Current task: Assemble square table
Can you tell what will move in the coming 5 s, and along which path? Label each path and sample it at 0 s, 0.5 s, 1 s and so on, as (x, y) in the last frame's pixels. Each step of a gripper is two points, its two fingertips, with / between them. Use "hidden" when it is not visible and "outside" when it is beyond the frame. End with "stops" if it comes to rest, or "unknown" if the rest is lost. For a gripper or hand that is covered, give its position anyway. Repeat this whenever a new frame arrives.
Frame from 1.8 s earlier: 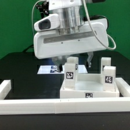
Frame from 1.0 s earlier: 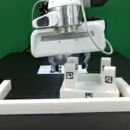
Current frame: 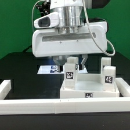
white square tabletop: (89, 87) (90, 87) (93, 86) (94, 86) stops
white table leg: (70, 77) (70, 77) (73, 76) (76, 76) stops
white table leg: (109, 79) (110, 79) (114, 78) (115, 77) stops
gripper: (61, 71)/(80, 70) (65, 72)/(75, 71) (67, 72)/(77, 71) (72, 71)/(80, 72) (75, 71)/(80, 73) (69, 71)/(85, 72) (66, 72)/(88, 72) (68, 72)/(90, 70) (71, 72)/(84, 71) (72, 72)/(82, 71) (71, 71)/(81, 72)

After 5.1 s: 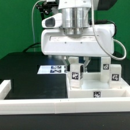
gripper: (71, 71)/(81, 72) (72, 71)/(79, 72) (71, 70)/(83, 73) (67, 70)/(88, 72) (66, 71)/(89, 71) (68, 72)/(89, 70) (71, 72)/(85, 70) (73, 72)/(83, 71) (72, 71)/(82, 71) (72, 70)/(80, 72) (73, 69)/(80, 72)

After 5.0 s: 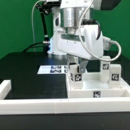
gripper: (73, 69)/(80, 72) (69, 69)/(85, 73) (66, 70)/(87, 72) (65, 71)/(88, 71) (66, 71)/(88, 71) (72, 71)/(82, 71) (72, 71)/(82, 71) (72, 71)/(81, 72) (74, 70)/(79, 72) (75, 70)/(78, 72) (68, 70)/(82, 73)

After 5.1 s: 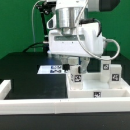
gripper: (66, 70)/(81, 73) (64, 71)/(84, 72) (65, 71)/(88, 72) (65, 72)/(88, 72) (71, 72)/(82, 72) (71, 71)/(81, 72) (72, 71)/(79, 72) (74, 71)/(78, 72) (74, 70)/(79, 73) (68, 70)/(83, 72) (65, 72)/(87, 73)

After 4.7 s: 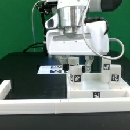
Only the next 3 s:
white square tabletop: (94, 86) (94, 86) (94, 86) (95, 86) (95, 86) (91, 87) (88, 88)
white table leg: (76, 78) (76, 78) (76, 78) (77, 78) (77, 78) (70, 78) (66, 78)
white table leg: (115, 77) (115, 77) (115, 77) (116, 77) (116, 77) (110, 79) (106, 81)
white table leg: (106, 70) (106, 70) (106, 70) (106, 70) (106, 70) (107, 71) (108, 72)
gripper: (67, 70)/(84, 72) (66, 73)/(89, 73) (66, 73)/(89, 73) (70, 73)/(85, 73) (72, 73)/(82, 73) (66, 73)/(75, 74) (61, 72)/(72, 74)

